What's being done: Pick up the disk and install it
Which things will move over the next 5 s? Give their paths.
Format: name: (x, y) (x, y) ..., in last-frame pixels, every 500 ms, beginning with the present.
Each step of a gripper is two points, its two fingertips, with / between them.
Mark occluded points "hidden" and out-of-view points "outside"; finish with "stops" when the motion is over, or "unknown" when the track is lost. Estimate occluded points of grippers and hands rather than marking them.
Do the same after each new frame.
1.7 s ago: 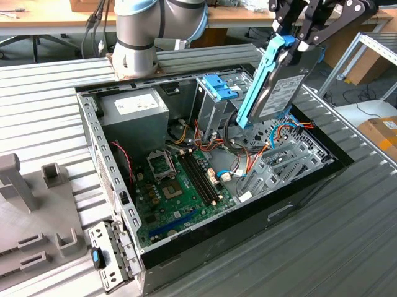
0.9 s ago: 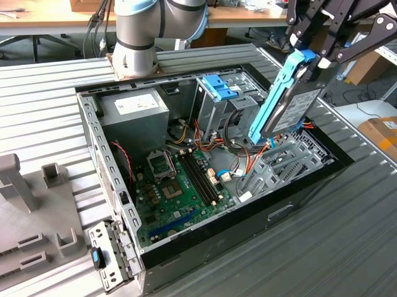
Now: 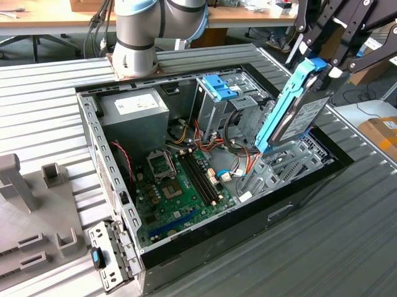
hard disk in blue caddy: (303, 103) (302, 108) (299, 113) (302, 115) (307, 114) (309, 114) (307, 118) (306, 121) (305, 123) (304, 125) (303, 125)
gripper: (303, 75)/(318, 88) (302, 81)/(317, 94) (298, 88)/(312, 101) (298, 90)/(312, 102) (308, 89)/(322, 101) (312, 89)/(326, 101) (311, 91)/(325, 103) (308, 96)/(321, 108) (309, 97)/(323, 108) (307, 101)/(320, 113) (305, 100)/(318, 112)

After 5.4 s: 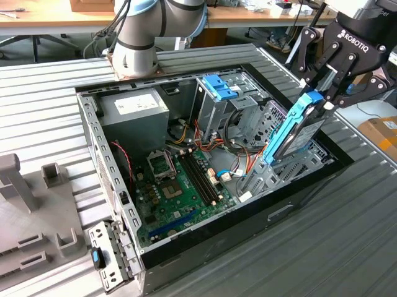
hard disk in blue caddy: (301, 126) (301, 128) (301, 130) (298, 133) (296, 137) (293, 140) (287, 150) (278, 164) (275, 170) stops
gripper: (303, 104)/(316, 115) (302, 106)/(314, 118) (303, 107)/(315, 118) (300, 111)/(312, 122) (298, 115)/(309, 126) (296, 117)/(307, 128) (290, 126)/(301, 137) stops

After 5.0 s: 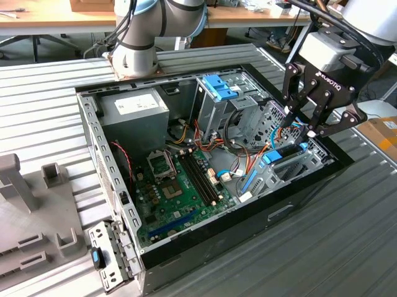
gripper: (288, 126)/(302, 140) (288, 125)/(301, 139) (288, 125)/(301, 139) (290, 124)/(303, 138) (290, 124)/(304, 138) (290, 124)/(304, 137) (291, 124)/(304, 137) (292, 122)/(306, 135) (292, 120)/(306, 133) (293, 118)/(307, 131) (295, 116)/(309, 129)

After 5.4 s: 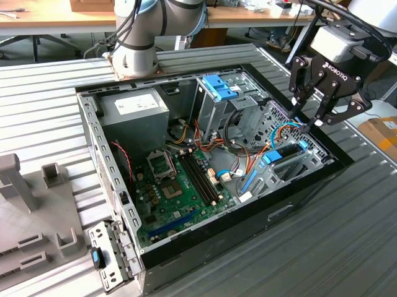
gripper: (295, 116)/(309, 129) (297, 116)/(310, 128) (299, 115)/(313, 127) (303, 113)/(316, 125) (303, 113)/(316, 125) (304, 112)/(318, 124) stops

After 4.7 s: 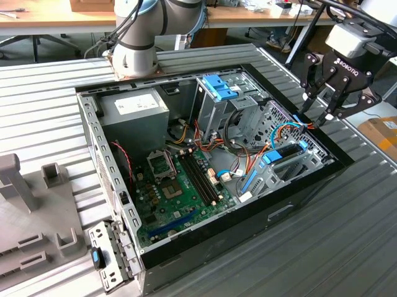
gripper: (305, 111)/(319, 123) (305, 111)/(319, 122) (306, 110)/(319, 122) (306, 110)/(319, 122) (307, 109)/(321, 121) (310, 108)/(324, 119) (311, 108)/(324, 119) stops

